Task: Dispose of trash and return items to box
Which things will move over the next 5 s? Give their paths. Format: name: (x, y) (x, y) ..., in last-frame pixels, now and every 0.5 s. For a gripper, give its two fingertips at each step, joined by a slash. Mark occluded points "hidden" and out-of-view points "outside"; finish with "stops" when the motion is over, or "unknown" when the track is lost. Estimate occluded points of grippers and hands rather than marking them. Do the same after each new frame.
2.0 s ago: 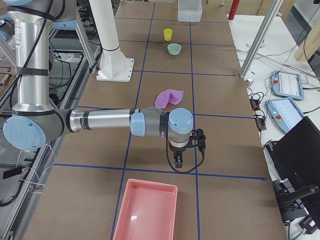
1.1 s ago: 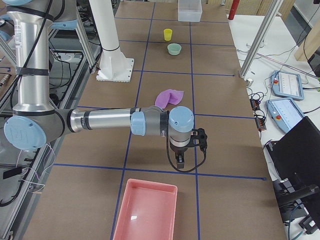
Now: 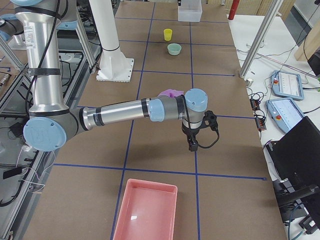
light green bowl: (174, 49) (174, 49) (174, 49) (174, 49) (175, 49) (176, 50) (178, 46) (185, 30) (191, 15) (194, 7) (191, 9)
robot's left gripper: (179, 3)/(179, 6) (174, 18)/(173, 23) (171, 28)/(170, 33) (173, 37)/(173, 43) (175, 41)/(175, 47) (176, 46)/(176, 49) (176, 42)/(176, 42) (186, 21)/(186, 21) (194, 7)/(194, 7) (193, 4)/(193, 4) (190, 5)/(190, 6)
robot's right gripper: (186, 133)/(191, 149) (182, 135)/(187, 151) (179, 137)/(183, 154) (176, 137)/(180, 153) (176, 136)/(179, 152) (176, 135)/(180, 151) (177, 132)/(181, 148) (178, 109)/(181, 124) (177, 84)/(179, 96) (171, 81)/(173, 91) (167, 84)/(170, 93)

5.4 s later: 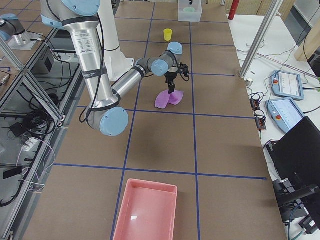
purple cloth: (169, 98) (167, 99) (167, 113) (166, 136) (166, 158) (157, 194) (152, 213) (151, 215) stops
yellow cup: (168, 34) (168, 34) (168, 34) (168, 34) (168, 34) (168, 34) (168, 34) (168, 34) (168, 34) (168, 34) (173, 27)
robot's left gripper: (190, 4)/(189, 6) (193, 1)/(192, 3) outside (193, 4)/(193, 7) (186, 12)/(187, 15) (184, 15)/(184, 18) (176, 24)/(175, 27) (171, 27)/(169, 31) (169, 29)/(167, 32) (167, 32)/(167, 32) (170, 26)/(170, 26)
robot's right gripper: (171, 88)/(174, 98) (171, 92)/(172, 98) (168, 93)/(168, 93) (169, 98)/(169, 98) (166, 139)/(166, 139) (158, 192)/(158, 192) (151, 199)/(154, 213) (156, 191)/(161, 215) (159, 188)/(164, 211) (177, 153)/(180, 172) (180, 124)/(183, 139)

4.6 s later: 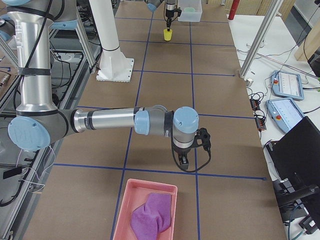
yellow cup: (168, 34) (174, 25) (179, 18) (182, 13) (186, 8) (188, 7) (187, 13) stops
robot's left gripper: (167, 32)/(167, 32) (172, 24)/(172, 25) (185, 9)/(185, 9) outside (188, 2)/(188, 2) (187, 7)/(187, 7) (187, 9)/(187, 10) (191, 5)/(188, 7) (189, 1)/(188, 5) (184, 2)/(183, 6) (182, 2)/(180, 5)
robot's right gripper: (178, 147)/(182, 166) (180, 121)/(183, 137) (179, 111)/(181, 125) (178, 105)/(180, 119) (177, 104)/(179, 117) (177, 103)/(179, 116) (177, 103)/(179, 116) (177, 102)/(179, 115) (178, 105)/(179, 118) (177, 120)/(179, 135) (176, 124)/(178, 140)

